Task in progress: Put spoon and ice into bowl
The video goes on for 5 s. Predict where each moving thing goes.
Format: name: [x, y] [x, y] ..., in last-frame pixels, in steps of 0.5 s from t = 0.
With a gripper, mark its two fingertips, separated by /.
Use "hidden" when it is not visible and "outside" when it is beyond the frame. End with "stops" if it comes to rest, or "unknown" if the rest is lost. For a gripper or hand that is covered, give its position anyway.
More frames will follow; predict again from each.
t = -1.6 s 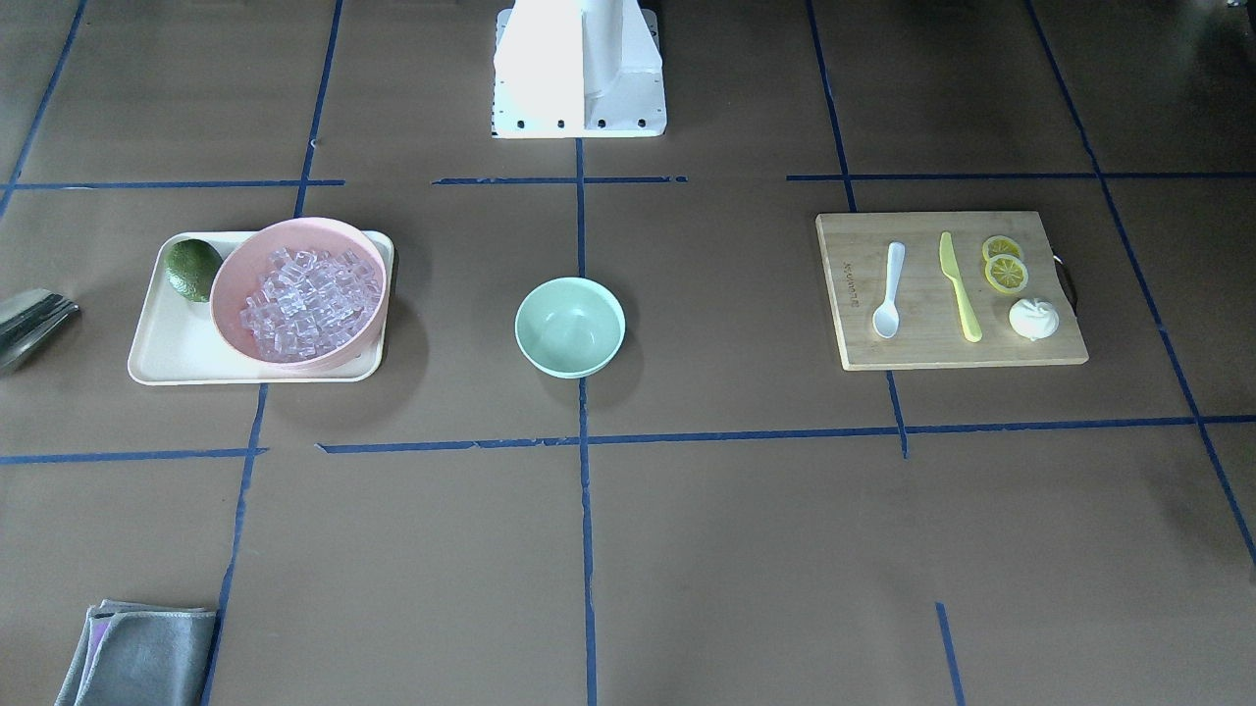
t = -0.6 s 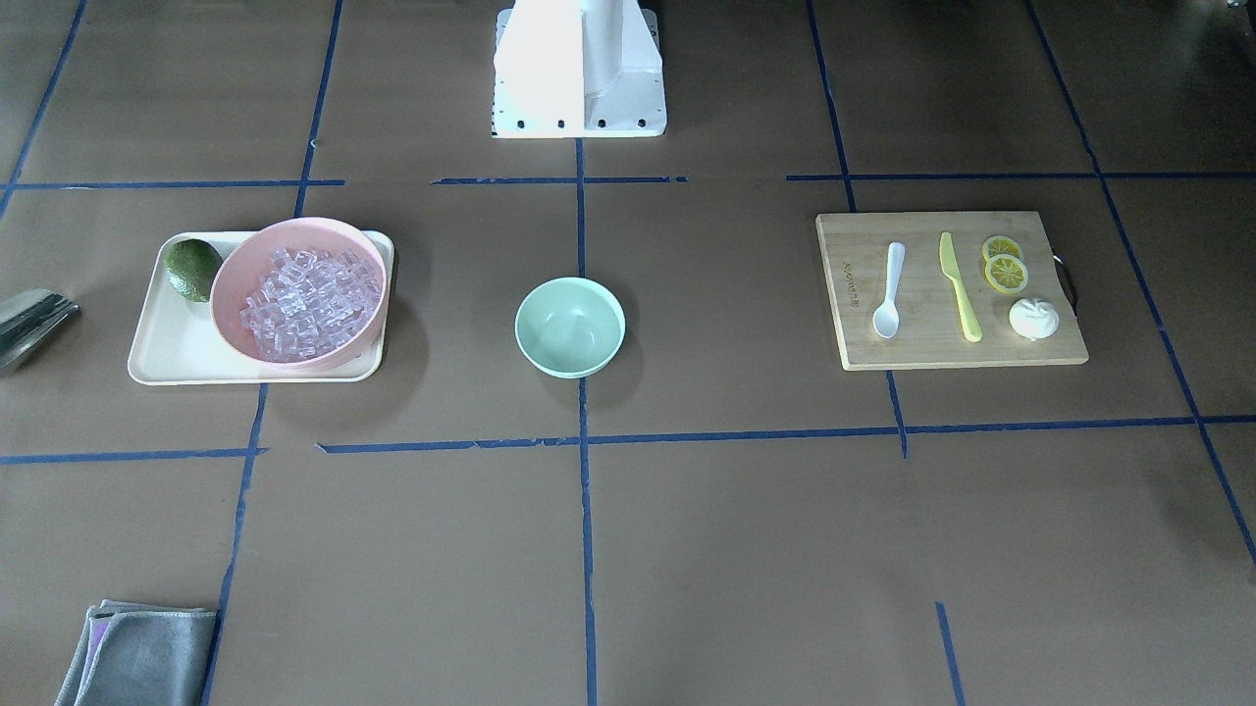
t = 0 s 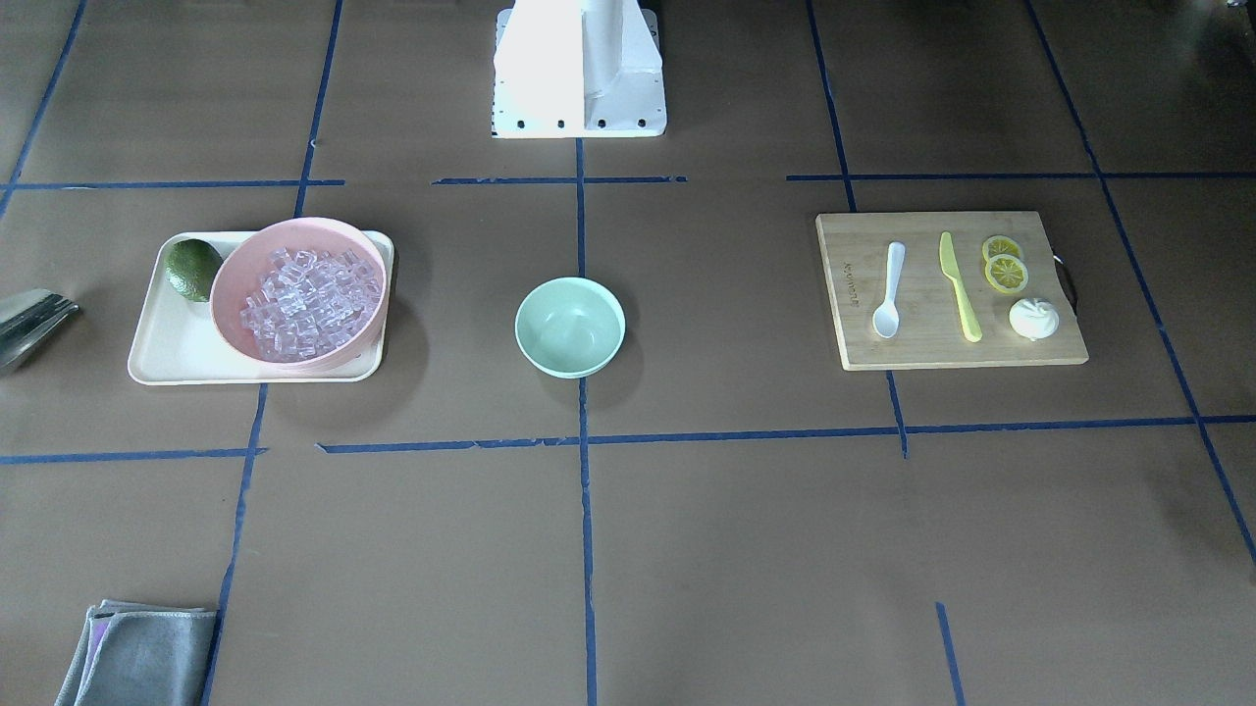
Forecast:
white plastic spoon: [889, 294] [889, 294] [889, 294] [889, 294] [889, 294] [889, 294] [889, 294] [889, 294] [859, 289] [812, 281] [717, 278]
robot's left gripper: outside outside outside/[1217, 189] [1137, 272]/[1069, 254] [983, 311]/[918, 291] [920, 315]/[864, 294] [916, 315]/[869, 297] [907, 310]/[874, 298] [888, 299]/[879, 296] [837, 286]/[827, 284] [716, 266]/[705, 265]
robot's right gripper: outside [13, 192]/outside [64, 204]/outside stops

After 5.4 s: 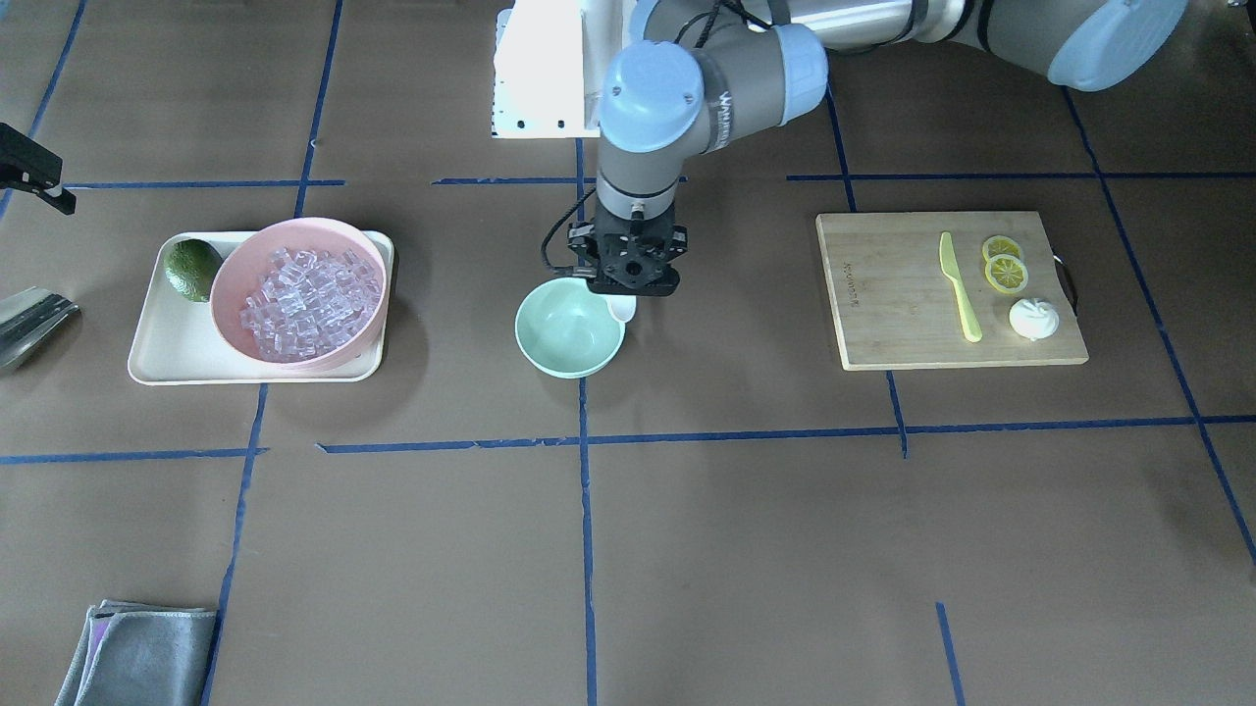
white plastic spoon: [622, 278] [598, 295] [574, 311] stops
clear ice cube: [320, 300] [320, 300] [320, 300] [320, 300] [320, 300] [320, 300] [320, 300] [320, 300] [317, 295] [313, 289] [353, 277]
robot's left gripper: [619, 278]/[608, 278] [573, 296]/[563, 295] [592, 303]/[544, 300] [663, 287]/[591, 281] [795, 259]/[722, 251] [876, 238]/[803, 228] [879, 238]/[806, 228] [878, 238]/[805, 228] [878, 238]/[805, 228] [879, 238]/[806, 228] [904, 238]/[830, 228]
robot's right gripper: [69, 206]/outside [71, 204]/outside [74, 205]/outside [187, 228]/[105, 237] [297, 267]/[216, 270] [334, 304]/[259, 307] [329, 308]/[259, 310] [325, 303]/[260, 305] [306, 299]/[267, 300] [306, 292]/[285, 293] [404, 272]/[383, 273]

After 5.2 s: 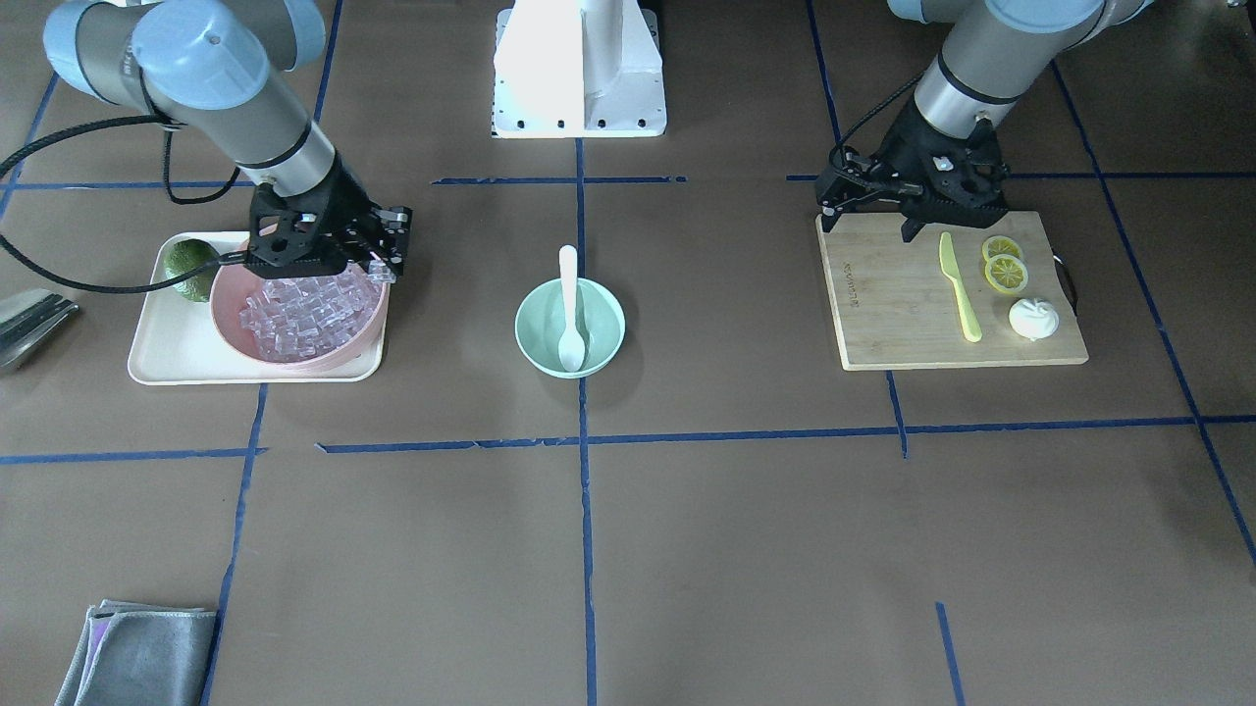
clear ice cube: [385, 271] [449, 295] [514, 318] [579, 342] stops
robot's left gripper: [945, 233]/[870, 222] [978, 229]/[903, 218] [980, 229]/[904, 218] [1020, 229]/[944, 217] [1181, 233]/[1099, 215] outside/[1227, 230] outside outside outside stops
robot's right gripper: [478, 273]/[458, 273] [576, 308]/[557, 307] [598, 313]/[554, 310] [550, 303]/[484, 297] [368, 299]/[300, 294] [152, 301]/[76, 303] outside outside outside outside outside

